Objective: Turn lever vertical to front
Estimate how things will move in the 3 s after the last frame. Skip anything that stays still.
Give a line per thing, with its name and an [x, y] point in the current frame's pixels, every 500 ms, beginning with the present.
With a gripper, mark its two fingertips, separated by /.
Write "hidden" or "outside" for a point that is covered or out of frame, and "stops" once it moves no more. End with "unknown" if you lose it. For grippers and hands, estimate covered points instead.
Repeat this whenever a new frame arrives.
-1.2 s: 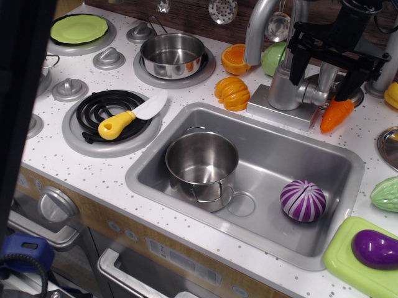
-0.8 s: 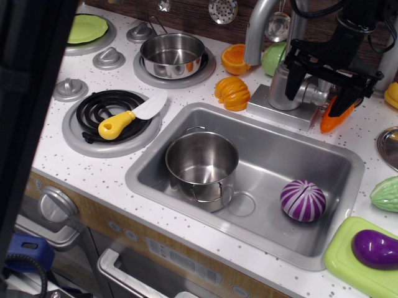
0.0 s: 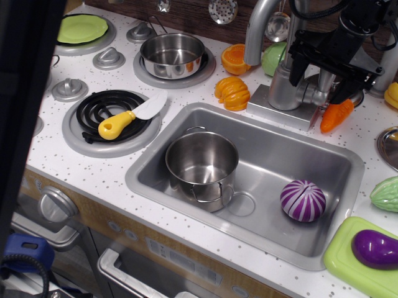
silver faucet lever: [324, 81] [324, 81] [324, 81] [324, 81] [322, 89] [318, 99] [317, 105]
black robot gripper: [294, 85]/[334, 103] [298, 71]/[337, 92] [310, 66]/[340, 82] [317, 69]/[338, 80] [313, 86]/[333, 94] [307, 106]/[329, 111] [303, 119]/[326, 122]

